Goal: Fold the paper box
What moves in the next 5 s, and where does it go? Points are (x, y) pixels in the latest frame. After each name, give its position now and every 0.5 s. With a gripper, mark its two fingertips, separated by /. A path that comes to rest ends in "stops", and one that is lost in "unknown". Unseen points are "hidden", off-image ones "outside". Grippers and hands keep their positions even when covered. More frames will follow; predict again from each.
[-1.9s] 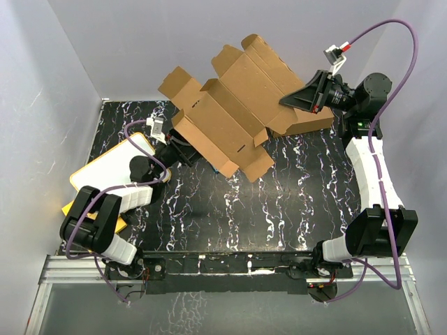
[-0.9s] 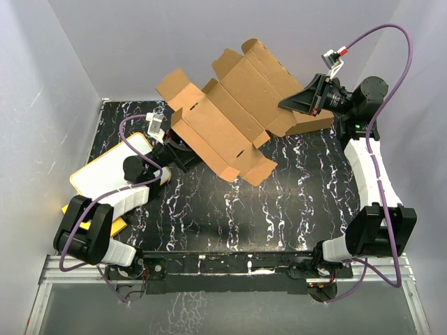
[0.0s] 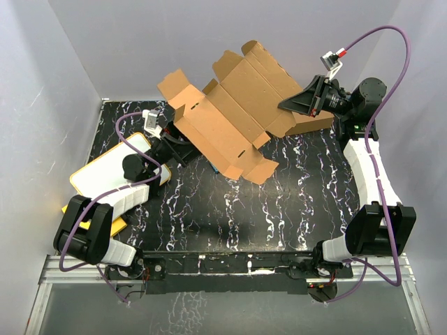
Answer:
unfolded brown cardboard box: (235, 112) (236, 112) (237, 112) (237, 112) (238, 112) (238, 112) (237, 113) (237, 115) (235, 118) (237, 131) (243, 159)
robot's left gripper: (211, 133)/(210, 144) (210, 134)/(207, 147) (209, 135)/(207, 146) (207, 130)/(205, 140) (207, 129)/(208, 137) (206, 132)/(207, 137) (204, 140)/(204, 144) (205, 138)/(205, 140) (205, 139)/(208, 136) (201, 154)/(206, 151) (195, 182)/(207, 178)
robot's right gripper: (279, 102)/(279, 102) (279, 102)/(279, 102) (278, 103)/(278, 103) (278, 104)/(278, 104) (278, 105)/(278, 105) (277, 106)/(277, 106) (277, 106)/(277, 106) (275, 109)/(275, 109) (271, 112)/(271, 112) (274, 119)/(274, 118) (274, 155)/(274, 155)

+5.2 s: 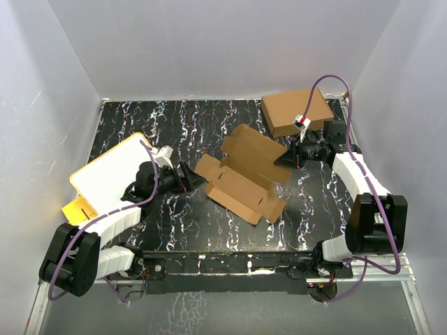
robot's left gripper: (192, 181)/(206, 179) (203, 199)/(205, 198) (211, 207)/(213, 207) (206, 196)/(209, 195) (207, 187)/(213, 186) (230, 168)/(233, 168) (221, 165)/(224, 164) (216, 164)/(220, 164) (200, 213)/(206, 210) (209, 210)/(216, 205) (214, 205)/(220, 199)

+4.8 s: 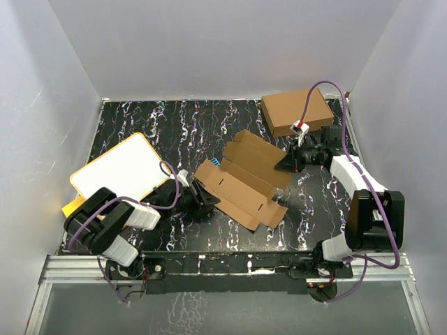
unfolded brown cardboard box: (247, 179) (247, 179) (247, 179) (248, 178) (248, 177) (249, 176) (248, 176) (245, 182) (243, 186) stops
robot's left gripper: (213, 206)/(220, 200) (215, 203)/(220, 198) (216, 202)/(220, 197) (217, 198)/(222, 194) (220, 193)/(225, 189) (222, 189)/(227, 185) (222, 188)/(228, 184) (199, 182)/(214, 183) (188, 188)/(194, 187) (199, 200)/(200, 199) (212, 205)/(213, 204)
robot's right gripper: (275, 166)/(275, 166) (275, 167)/(275, 166) (273, 168)/(273, 167) (272, 168)/(273, 167) (271, 169)/(271, 168) (269, 170)/(269, 169) (267, 171)/(267, 171) (268, 169)/(269, 169) (268, 170)/(268, 169) stops

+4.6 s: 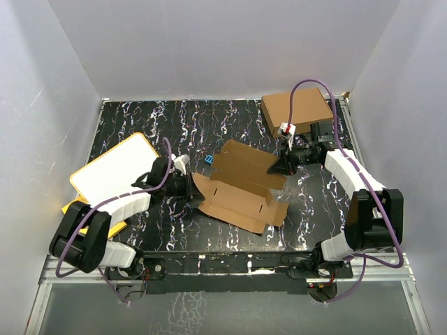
unfolded brown cardboard box: (242, 187) (242, 189) (242, 191) (242, 191) (242, 191) (243, 190) (245, 190) (244, 194) (243, 197) stops
robot's left gripper: (204, 199)/(205, 199) (206, 203)/(212, 202) (199, 202)/(204, 202) (214, 204)/(216, 204) (202, 194)/(209, 194) (200, 208)/(204, 207) (212, 212)/(214, 212) (217, 213)/(223, 211) (221, 211)/(226, 208) (204, 184)/(207, 183) (206, 186)/(207, 186)

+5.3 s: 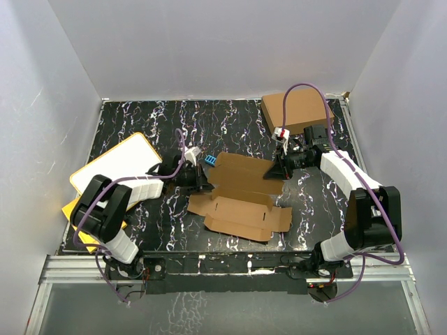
unfolded brown cardboard box: (242, 198) (242, 198) (242, 198) (242, 198) (242, 193) (239, 186) (237, 187) (237, 170) (235, 174) (235, 181) (235, 188)
robot's left gripper: (214, 190)/(216, 190) (214, 193)/(216, 192) (187, 192)/(198, 191) (191, 205)/(194, 204) (199, 189)/(200, 189) (198, 188)/(199, 188) (189, 196)/(190, 196) (192, 177)/(193, 177) (191, 181)/(192, 182) (190, 187)/(191, 188) (191, 193)/(191, 194)
robot's right gripper: (263, 176)/(263, 175) (263, 176)/(263, 176) (262, 177)/(263, 176) (263, 177)/(263, 176) (258, 171)/(258, 171) (254, 170)/(254, 169) (255, 173)/(255, 172) (254, 148)/(254, 147) (255, 160)/(255, 160) (255, 168)/(255, 168) (255, 174)/(255, 174)

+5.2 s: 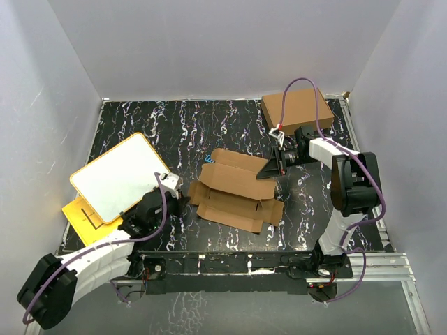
unfolded brown cardboard box: (235, 191) (237, 184) (237, 169) (239, 173) (240, 179) (240, 179) (242, 179) stops
robot's left gripper: (190, 197)/(191, 197) (191, 198)/(192, 199) (199, 178)/(200, 179) (197, 183)/(198, 184) (199, 193)/(200, 194) (198, 201)/(199, 202) (205, 206)/(206, 207) (200, 202)/(207, 207) (182, 178)/(196, 182) (191, 179)/(197, 182) (202, 183)/(209, 189)
robot's right gripper: (256, 177)/(256, 176) (254, 172)/(254, 171) (254, 146)/(254, 146) (257, 166)/(257, 165) (256, 171)/(256, 170) (257, 175)/(257, 174) stops

